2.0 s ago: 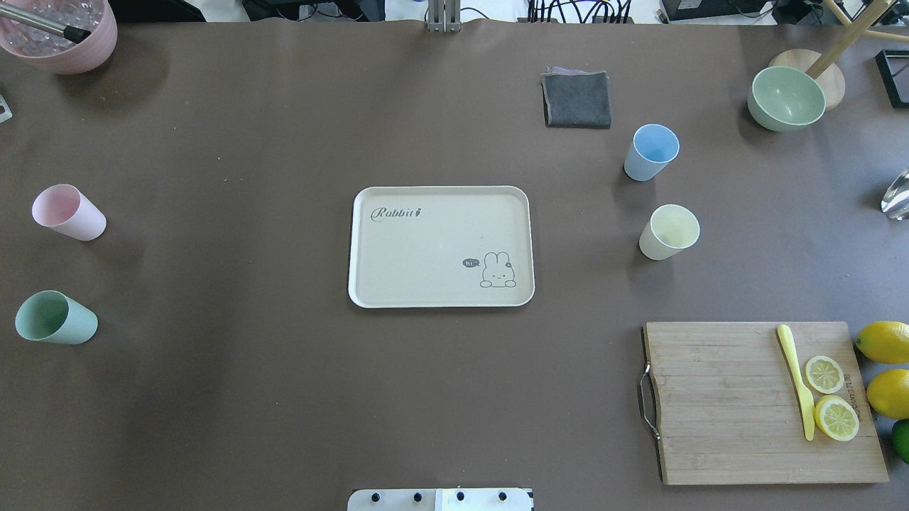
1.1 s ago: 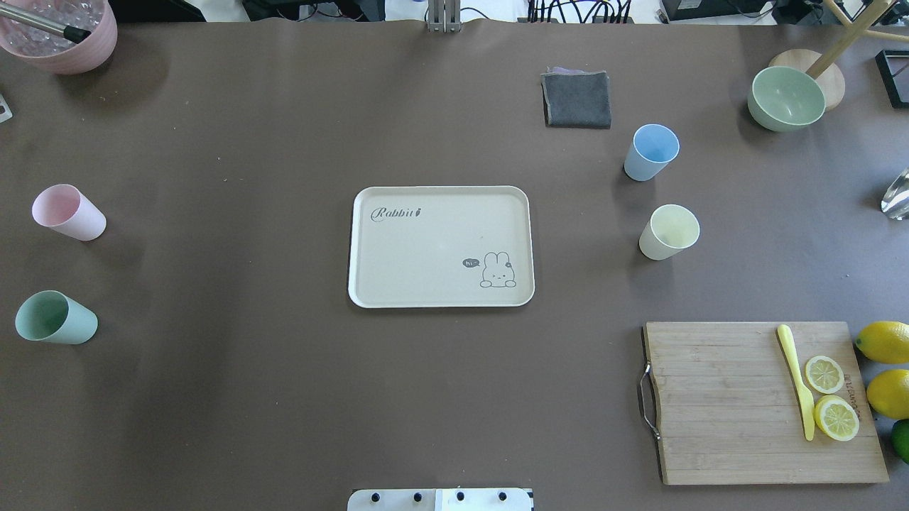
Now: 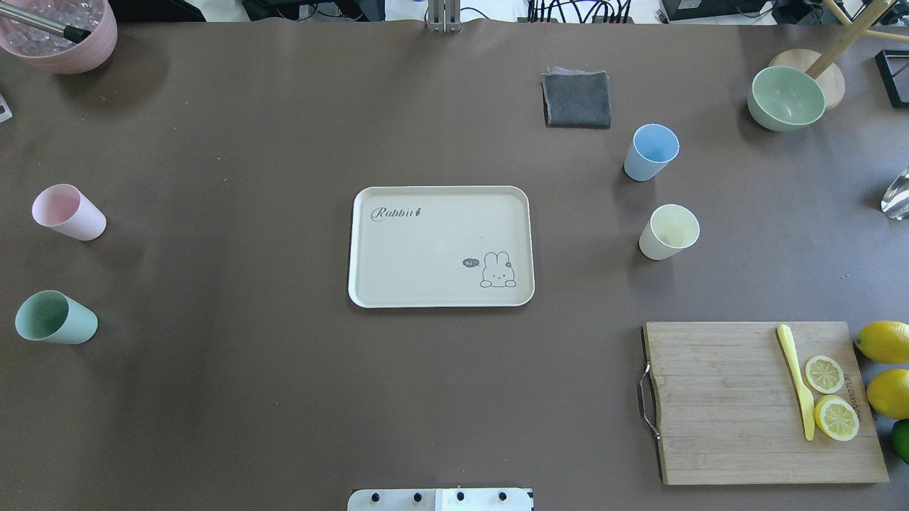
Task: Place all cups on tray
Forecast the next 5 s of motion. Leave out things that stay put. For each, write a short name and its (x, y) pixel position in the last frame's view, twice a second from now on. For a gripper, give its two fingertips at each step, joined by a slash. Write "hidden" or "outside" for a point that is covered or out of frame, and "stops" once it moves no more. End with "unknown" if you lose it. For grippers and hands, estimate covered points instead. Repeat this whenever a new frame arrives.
green cup: (57, 318) (57, 318) (57, 318) (57, 319) (57, 322) (74, 292) (129, 220) (203, 190) (297, 214) (334, 253) (352, 286)
robot's left gripper: outside outside outside/(27, 271) outside/(40, 317) (24, 315)/(34, 318) (48, 288)/(49, 289) (98, 215)/(99, 216) (178, 178)/(179, 178) (267, 207)/(269, 207) (309, 246)/(311, 246) (328, 283)/(329, 284)
robot's right gripper: outside (855, 207)/outside (805, 211)/(866, 210) (798, 213)/(859, 212) (787, 221)/(847, 218) (752, 237)/(809, 234) (699, 238)/(746, 236) (682, 232)/(724, 231) (686, 212)/(726, 214) (680, 216)/(716, 218) (670, 226)/(702, 228)

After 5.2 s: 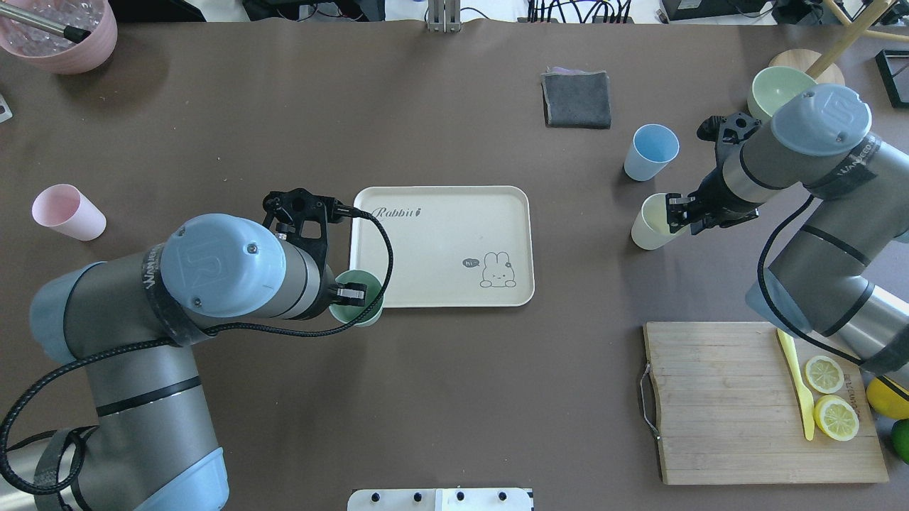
green cup: (357, 298) (370, 258) (373, 240) (373, 243) stops
pale yellow cup: (660, 221) (660, 223) (659, 224) (650, 222) (623, 219) (574, 224) (524, 229) (501, 242) (490, 250) stops
robot's left gripper: (334, 292)/(335, 292) (344, 253)/(345, 253) (349, 234)/(351, 235) (353, 239)/(355, 239) (343, 240)/(376, 243) (286, 172)/(343, 176) (147, 90)/(205, 103) (32, 81)/(86, 103) (9, 94)/(57, 117) outside/(45, 138) outside/(35, 176)
robot's right gripper: (670, 227)/(694, 229) (673, 228)/(684, 228) (674, 227)/(681, 228) (672, 228)/(674, 228) (652, 215)/(654, 215) (605, 208)/(606, 209) (543, 234)/(544, 234) (523, 243)/(524, 244) (511, 254)/(513, 254) (501, 257)/(521, 261) (485, 233)/(539, 244)

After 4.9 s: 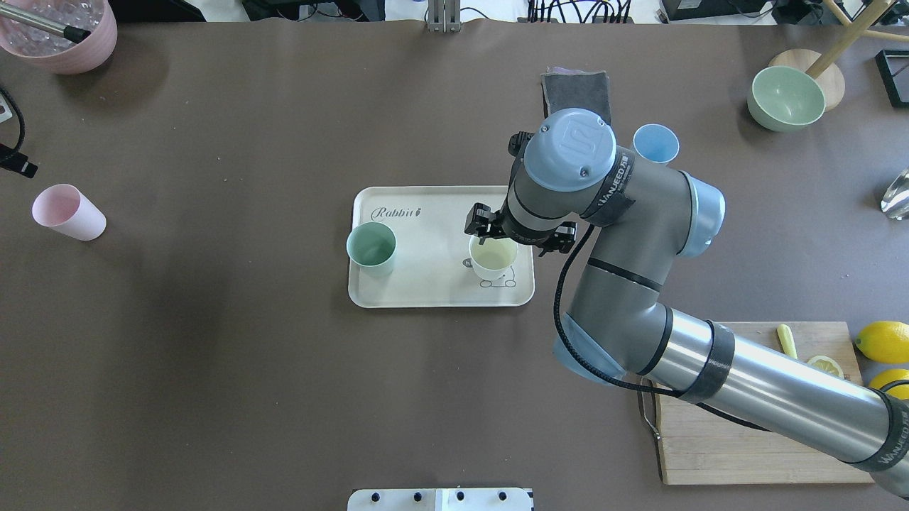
pink cup: (68, 212) (68, 212) (71, 212) (88, 206) (130, 178) (172, 150) (244, 147) (310, 156) (348, 170) (368, 186) (379, 200)
blue cup: (652, 152) (652, 152) (652, 152) (652, 152) (652, 152) (652, 152) (652, 152) (639, 144) (587, 143) (535, 159) (496, 183)
robot's left gripper: outside/(34, 172) (11, 184)/(57, 196) (28, 204)/(61, 213) (67, 201)/(68, 201) (79, 170)/(80, 170) (141, 138)/(142, 139) (220, 146)/(222, 146) (292, 155)/(294, 155) (331, 167)/(332, 167) (350, 191)/(351, 191) (360, 201)/(361, 201)
robot's right gripper: (486, 240)/(536, 250) (509, 191)/(566, 202) (599, 153)/(659, 157) (658, 145)/(715, 140) (663, 142)/(717, 135) (662, 137)/(698, 133) (665, 154)/(686, 152) (654, 152)/(656, 152) (615, 142)/(617, 143) (533, 182)/(535, 182) (514, 194)/(516, 195)

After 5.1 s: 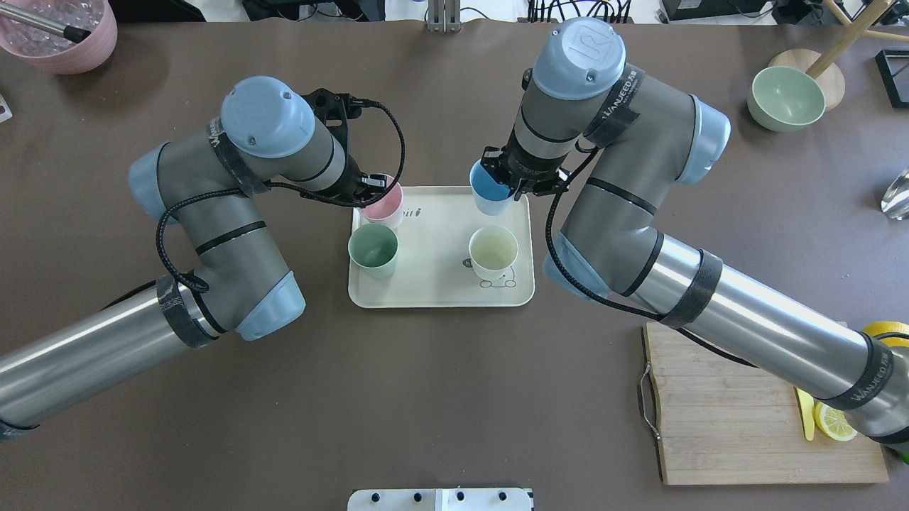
robot's left gripper: (361, 202)/(362, 202) (364, 204)/(365, 204) (364, 204)/(365, 204) (364, 204)/(365, 204) (356, 204)/(372, 204) (335, 191)/(386, 190) (268, 170)/(322, 171) (68, 131)/(127, 147) outside outside outside
robot's right gripper: (513, 194)/(515, 195) (509, 199)/(511, 200) (505, 210)/(507, 210) (502, 213)/(505, 214) (489, 205)/(515, 212) (481, 177)/(533, 192) (571, 173)/(630, 178) (752, 169)/(816, 158) outside outside outside

